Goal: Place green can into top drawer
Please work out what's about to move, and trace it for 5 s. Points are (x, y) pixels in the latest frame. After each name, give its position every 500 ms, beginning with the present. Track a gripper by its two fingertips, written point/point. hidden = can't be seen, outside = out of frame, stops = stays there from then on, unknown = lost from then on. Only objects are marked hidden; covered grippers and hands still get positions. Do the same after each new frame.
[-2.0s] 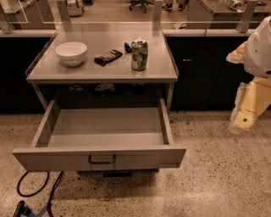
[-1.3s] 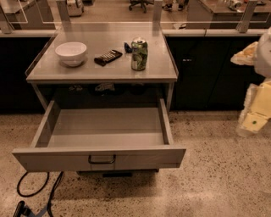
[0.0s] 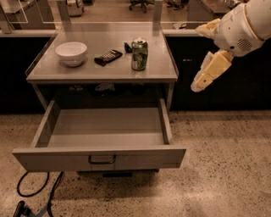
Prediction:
robot gripper with yellow fingers: (195, 89)/(197, 30) (187, 81)/(190, 26) (170, 60)/(182, 14) (159, 43)/(180, 5) (157, 41)/(178, 6) (140, 47)/(158, 29) (134, 51)/(151, 39) (128, 55)/(143, 42) (123, 60)/(137, 48) (124, 59)/(135, 49) (124, 57)/(129, 50)

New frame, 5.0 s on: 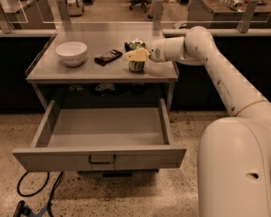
green can: (137, 55) (137, 55) (138, 56) (152, 67) (166, 78) (171, 88) (157, 93) (115, 107) (117, 120) (121, 127) (115, 130)
robot gripper with yellow fingers: (124, 57)/(129, 50) (125, 56)/(130, 50) (126, 56)/(131, 50) (140, 69)/(144, 60) (153, 82)/(158, 70) (157, 93)/(162, 78) (141, 101)/(146, 84) (98, 117)/(104, 98) (100, 129)/(106, 110) (106, 136)/(111, 118) (101, 137)/(106, 121)

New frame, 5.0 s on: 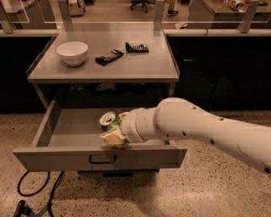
green can: (115, 130) (115, 128) (115, 127) (114, 126) (109, 129) (106, 131) (107, 131) (109, 124) (111, 116) (112, 116) (108, 116)
grey drawer with black handle: (104, 132) (104, 132) (104, 132) (104, 133) (105, 133) (105, 135) (104, 138) stops
robot gripper with yellow fingers: (101, 137)/(106, 121) (102, 133)/(106, 120) (102, 129)/(106, 118) (101, 128)/(105, 118) (96, 133)/(101, 121) (93, 136)/(98, 123) (94, 135)/(98, 123) (97, 127)/(102, 116) (100, 118)/(105, 110) (100, 119)/(105, 110) (98, 121)/(110, 108)

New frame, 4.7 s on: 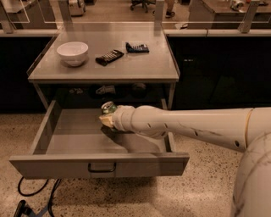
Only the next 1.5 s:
green can: (112, 116) (107, 116) (101, 117) (98, 117)
robot gripper with yellow fingers: (100, 119)/(105, 110) (97, 122)/(113, 107) (93, 126)/(121, 104) (91, 129)/(126, 102)

